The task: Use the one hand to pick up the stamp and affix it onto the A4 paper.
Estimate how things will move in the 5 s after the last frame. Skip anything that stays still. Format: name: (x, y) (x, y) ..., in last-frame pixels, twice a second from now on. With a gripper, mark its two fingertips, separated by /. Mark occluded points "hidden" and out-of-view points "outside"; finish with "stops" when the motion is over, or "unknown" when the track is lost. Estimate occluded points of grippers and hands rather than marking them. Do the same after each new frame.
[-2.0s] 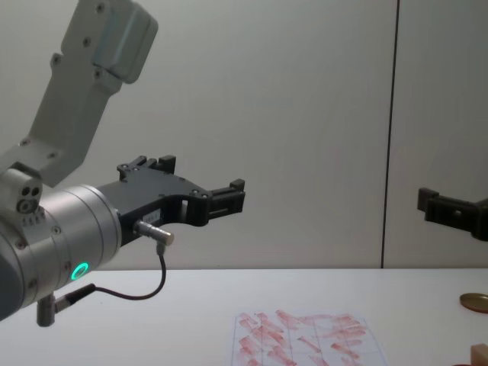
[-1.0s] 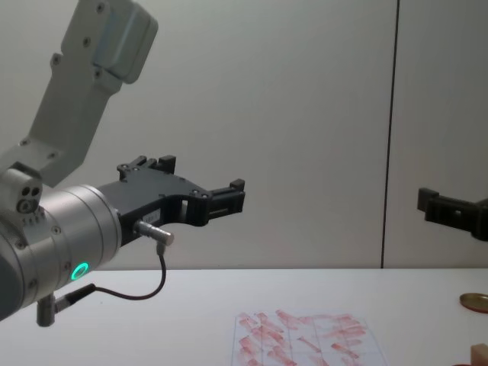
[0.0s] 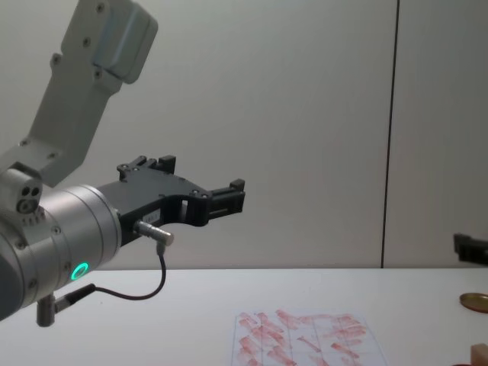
wooden stamp: (482, 358) (482, 358) (482, 358) (482, 358) (481, 357) (481, 357) (479, 345) (477, 348) (476, 358) (474, 362) (471, 364)
right gripper: (460, 244)/(486, 225) (472, 288)/(486, 267) (474, 323)/(486, 301) (469, 347)/(486, 325) (469, 356)/(486, 339) (472, 358)/(486, 346) (472, 348)/(486, 341) (470, 350)/(486, 342) (469, 362)/(486, 355) (467, 364)/(486, 361) (464, 364)/(484, 364)

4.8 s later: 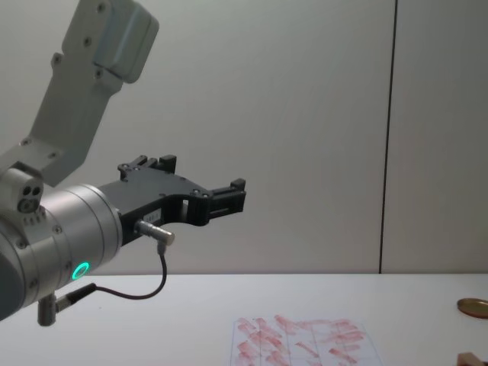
wooden stamp: (472, 364) (469, 364) (454, 336) (412, 298) (371, 340) hidden hidden hidden hidden hidden hidden
right gripper: (465, 364)/(485, 364) (463, 364)/(483, 364) (447, 339)/(469, 332) (406, 301)/(427, 294) (365, 342)/(386, 339) (339, 364)/(360, 364) (337, 364)/(358, 364) (335, 364)/(357, 364) (334, 364)/(355, 364) (334, 364)/(355, 364) (339, 364)/(361, 364)

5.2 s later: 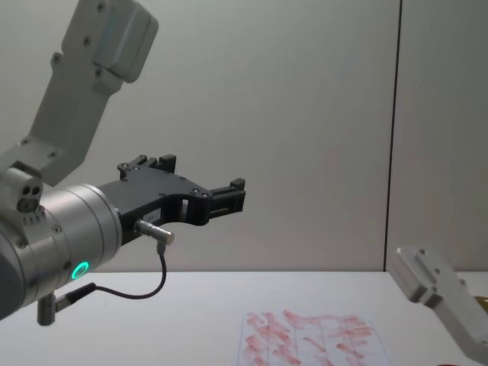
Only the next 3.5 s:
wooden stamp: hidden (361, 339) (375, 271) (432, 281) (460, 318) (469, 339) (467, 350) (465, 357)
right gripper: (342, 364)/(364, 364) (355, 344)/(377, 336) (370, 275)/(392, 268) (425, 286)/(448, 278) (453, 323)/(475, 316) (456, 337)/(486, 328) (443, 337)/(486, 324) (435, 336)/(486, 321)

